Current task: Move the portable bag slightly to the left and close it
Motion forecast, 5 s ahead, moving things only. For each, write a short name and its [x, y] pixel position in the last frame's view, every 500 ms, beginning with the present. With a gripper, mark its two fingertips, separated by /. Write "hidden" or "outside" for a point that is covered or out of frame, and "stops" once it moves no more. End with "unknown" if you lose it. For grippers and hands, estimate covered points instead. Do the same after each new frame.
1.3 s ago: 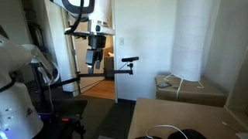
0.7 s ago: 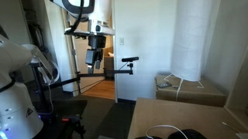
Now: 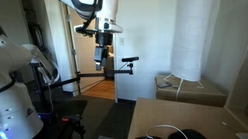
gripper: [100, 70]/[104, 66] [116, 63]/[117, 60] [132, 58]/[132, 53] [141, 58]/[145, 52] [149, 66]/[158, 60] [151, 77]/[164, 71] [151, 78]/[163, 73] [151, 79]/[164, 74] [157, 88]/[169, 84] [163, 97]/[175, 95] [170, 105]/[184, 104]

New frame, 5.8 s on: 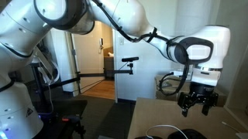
gripper: [185, 116]/[203, 114] [185, 122]/[204, 121] [187, 126]/[206, 126] [188, 126]/[207, 126] [184, 131]/[202, 133] [183, 137]/outside [191, 137]/[210, 137] [198, 136]/[218, 135] [196, 137]/[216, 137] outside outside

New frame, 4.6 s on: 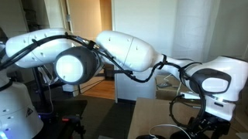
black portable bag: [186, 136] [187, 136] [187, 136] [188, 135] [190, 133] [192, 131] [192, 131] stops
gripper: outside outside outside outside [210, 133]/[211, 133] [205, 128]/[206, 128] [204, 126]/[205, 125] [202, 124]/[203, 124] [198, 124]/[199, 124] stops

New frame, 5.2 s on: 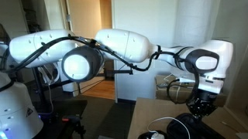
black portable bag: [191, 129] [193, 128] [196, 126] [198, 125] [200, 124] [200, 124] [200, 124] [202, 125] [204, 125] [203, 126] [200, 127]
white charger with cable: [162, 133] [163, 132] [165, 130] [168, 128] [169, 127] [170, 126] [170, 126] [171, 127] stops
gripper: [197, 123]/[198, 123] [195, 118]/[196, 117] [197, 115]/[198, 114] [200, 111]/[201, 111] [202, 108]/[202, 108] [202, 108]/[202, 108] [201, 108]/[202, 108] [204, 112]/[205, 111] [210, 113]/[211, 113] [203, 121]/[204, 121] [202, 121]/[203, 121]

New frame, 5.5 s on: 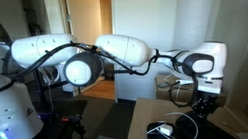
gripper: [202, 122]/[203, 121] [205, 124]/[206, 123] [211, 129]/[211, 129] [217, 133]/[217, 133] [217, 133]/[217, 133] [216, 134]/[217, 133] [210, 130]/[210, 129] [200, 123]/[200, 123] [197, 122]/[197, 122] [197, 122]/[197, 122] [196, 121]/[196, 120]

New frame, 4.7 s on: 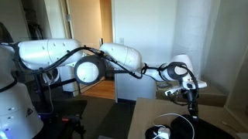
black portable bag: [194, 129] [196, 128] [200, 125] [201, 124] [201, 124] [199, 124] [197, 125] [197, 125] [197, 125] [198, 123] [201, 120]
white charger with cable: [167, 131] [168, 130] [172, 127] [174, 127] [174, 127] [174, 127] [174, 127] [174, 127] [174, 127] [175, 126] [179, 123]
gripper: [197, 122]/[197, 122] [195, 118]/[195, 118] [195, 112]/[195, 111] [197, 110]/[197, 109] [197, 110]/[197, 109] [193, 111]/[193, 111] [190, 111]/[190, 111] [190, 111]/[190, 111] [190, 111]/[190, 111] [191, 108]/[190, 108] [194, 101]/[194, 100]

